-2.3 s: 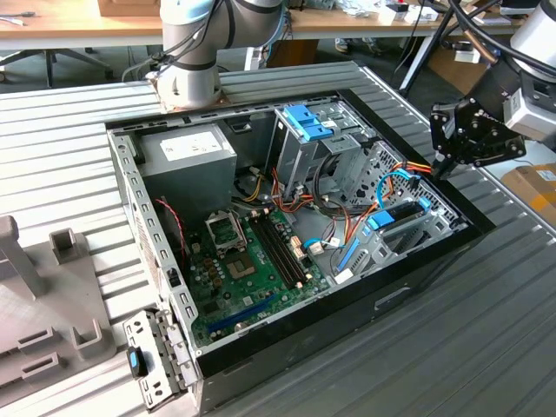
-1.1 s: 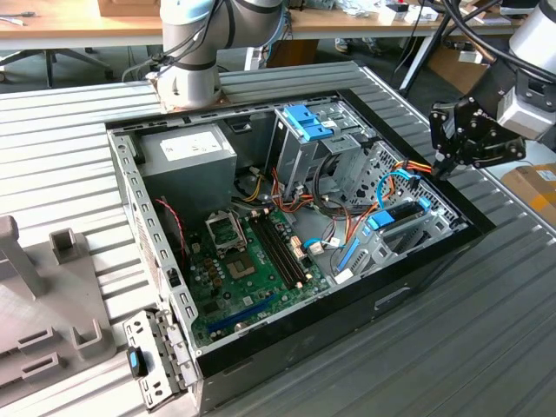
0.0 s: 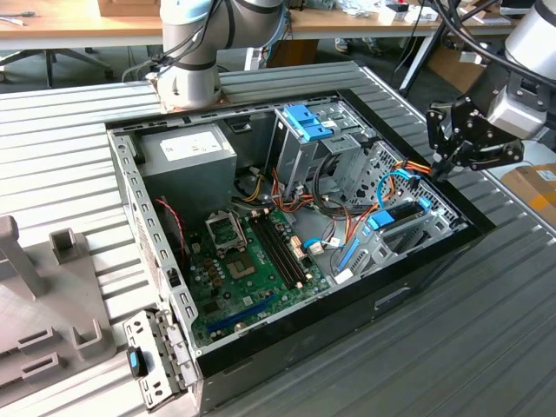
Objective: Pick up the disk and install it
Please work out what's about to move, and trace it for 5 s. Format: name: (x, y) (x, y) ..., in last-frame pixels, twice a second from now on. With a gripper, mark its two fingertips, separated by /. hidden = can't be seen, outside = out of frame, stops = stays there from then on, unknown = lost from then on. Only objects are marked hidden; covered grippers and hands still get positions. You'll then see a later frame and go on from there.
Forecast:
black SATA power connector: (435, 175) (432, 176) (429, 177) (427, 178) (424, 179) (421, 180) stops
gripper: (436, 171)/(440, 173) (435, 172)/(439, 174) (433, 173)/(437, 175) (428, 174)/(432, 177) (421, 177)/(425, 179) stops

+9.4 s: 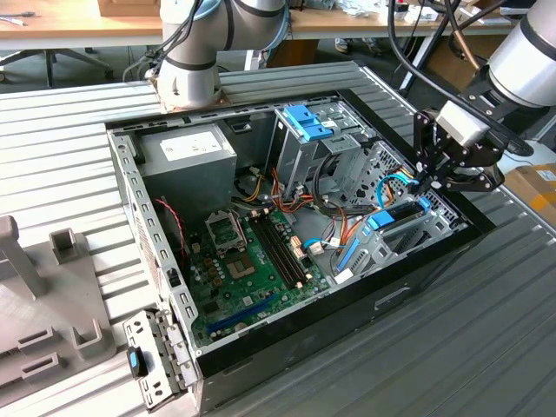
black SATA power connector: (419, 187) (419, 187) (418, 187) (418, 189) (418, 190) (417, 191) (417, 192) (416, 193) (415, 195) stops
gripper: (419, 184)/(422, 187) (419, 184)/(422, 187) (418, 184)/(421, 188) (418, 184)/(421, 188) (416, 185)/(419, 189) (416, 185)/(420, 189) (417, 187)/(420, 190) (417, 190)/(420, 194) (414, 193)/(417, 196) stops

